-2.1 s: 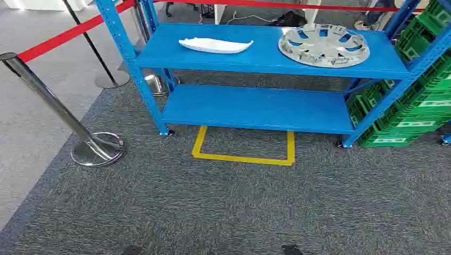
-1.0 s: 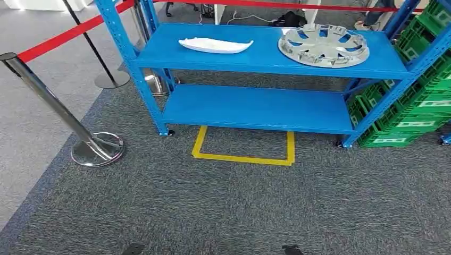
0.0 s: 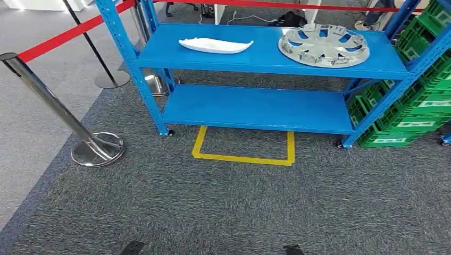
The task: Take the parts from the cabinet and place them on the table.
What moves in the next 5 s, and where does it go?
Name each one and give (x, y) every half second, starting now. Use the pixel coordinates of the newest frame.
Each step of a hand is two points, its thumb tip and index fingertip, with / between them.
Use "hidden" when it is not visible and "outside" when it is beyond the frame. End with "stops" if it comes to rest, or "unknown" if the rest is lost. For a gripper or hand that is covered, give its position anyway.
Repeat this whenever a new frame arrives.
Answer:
right robot hand: outside (269, 249)/(276, 219) (250, 212)/(253, 187) (234, 163)/(227, 141) (244, 122)/(230, 99) (274, 110)/(262, 87) (295, 103)/(285, 82) (298, 108)/(289, 90) (295, 115)/(285, 98) (297, 117)/(288, 100) (310, 112)/(307, 93)

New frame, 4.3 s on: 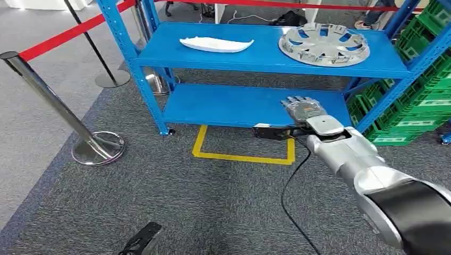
silver wheel cover: (324, 46) (324, 46) (324, 46) (324, 46) (324, 46) (325, 45) (328, 45) (335, 50) (332, 52) (341, 58) (347, 61)
right robot hand: (292, 118)/(281, 102) (305, 114)/(299, 96) (318, 110)/(317, 89) (324, 110)/(324, 89) (317, 118)/(313, 100) (307, 117)/(300, 99) (307, 119)/(300, 101) (302, 119)/(294, 101) (307, 119)/(300, 101) (299, 118)/(290, 100) (299, 118)/(291, 100)

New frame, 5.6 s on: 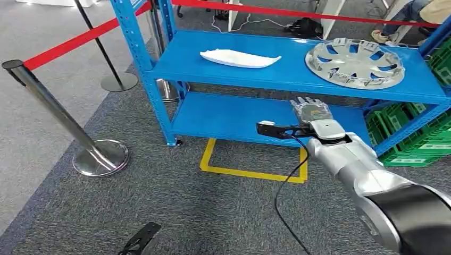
silver wheel cover: (354, 64) (347, 61) (360, 68) (350, 65) (363, 70) (357, 68) (365, 73) (360, 73) (347, 71) (335, 68) (339, 70)
right robot hand: (299, 118)/(291, 101) (302, 118)/(295, 101) (297, 118)/(289, 100) (301, 109)/(295, 92) (311, 105)/(307, 86) (339, 106)/(340, 89) (333, 105)/(332, 87) (331, 105)/(329, 86) (330, 105)/(327, 86) (328, 105)/(325, 87) (324, 104)/(321, 86)

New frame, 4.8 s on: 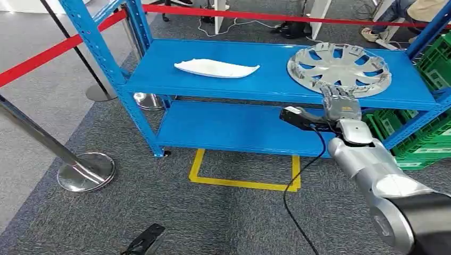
silver wheel cover: (339, 70) (338, 70) (338, 72) (336, 75) (336, 78) (342, 83) (347, 89) (345, 89) stops
right robot hand: (325, 104)/(322, 87) (323, 103)/(319, 85) (320, 103)/(314, 84) (318, 103)/(312, 84) (317, 103)/(311, 85) (316, 103)/(310, 85) (314, 103)/(309, 85) (313, 102)/(306, 84) (311, 102)/(303, 83) (313, 105)/(306, 88) (319, 111)/(313, 95)

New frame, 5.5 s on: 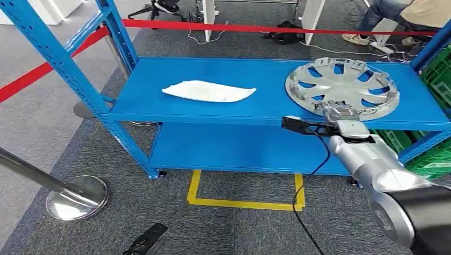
silver wheel cover: (342, 89) (342, 89) (342, 89) (342, 89) (342, 89) (344, 91) (345, 95) (347, 98) stops
right robot hand: (325, 117)/(320, 103) (324, 118)/(320, 105) (325, 118)/(320, 105) (322, 114)/(317, 100) (317, 108)/(312, 92) (314, 106)/(309, 89) (312, 107)/(306, 90) (311, 108)/(304, 91) (313, 111)/(305, 95) (330, 120)/(327, 104) (345, 126)/(346, 113)

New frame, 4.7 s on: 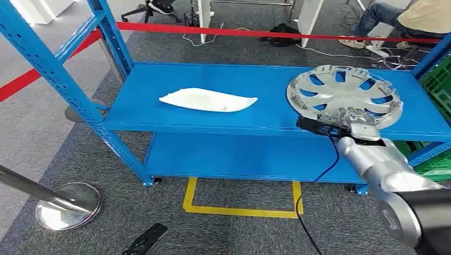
silver wheel cover: (345, 99) (345, 99) (344, 101) (343, 103) (337, 102) (324, 95) (311, 88) (295, 81) (292, 77) (291, 80) (290, 82)
right robot hand: (341, 125)/(341, 109) (348, 127)/(349, 115) (349, 129)/(349, 116) (349, 130)/(349, 118) (345, 127)/(344, 114) (332, 117)/(331, 104) (320, 108)/(318, 93) (308, 100)/(306, 84) stops

